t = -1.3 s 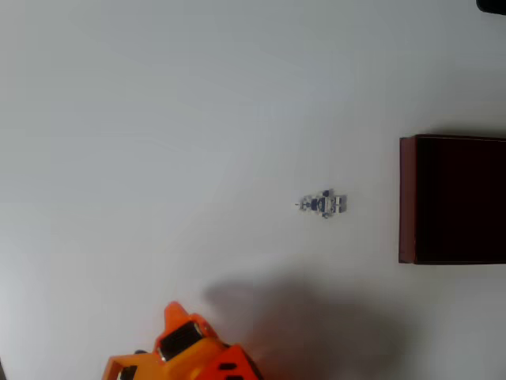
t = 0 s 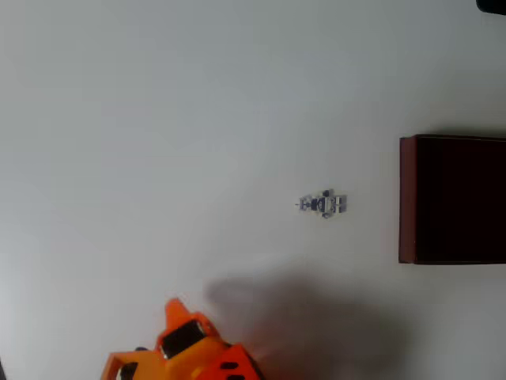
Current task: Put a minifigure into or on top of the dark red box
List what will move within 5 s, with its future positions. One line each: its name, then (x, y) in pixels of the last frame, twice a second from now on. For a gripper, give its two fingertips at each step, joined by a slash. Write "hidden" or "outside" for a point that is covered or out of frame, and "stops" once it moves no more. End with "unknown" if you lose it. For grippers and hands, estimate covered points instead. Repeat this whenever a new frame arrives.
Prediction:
gripper: (179, 306)/(179, 305) (154, 289)/(146, 276) (226, 248)/(218, 216) (288, 211)/(284, 178) (365, 202)/(368, 175) (369, 214)/(372, 180) (346, 226)/(345, 202) (334, 211)/(334, 189) (344, 218)/(348, 189) (326, 219)/(330, 191) (334, 218)/(339, 190)

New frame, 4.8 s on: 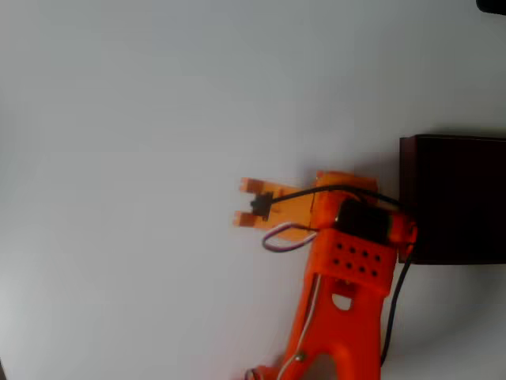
gripper: (330, 218)/(334, 190) (332, 221)/(337, 194) (333, 221)/(337, 196) (334, 221)/(335, 213) (369, 209)/(372, 200) (483, 219)/(489, 214) (468, 226)/(496, 201) (304, 247)/(319, 206) (215, 287)/(214, 279) (190, 300)/(190, 300) (180, 304)/(180, 304)

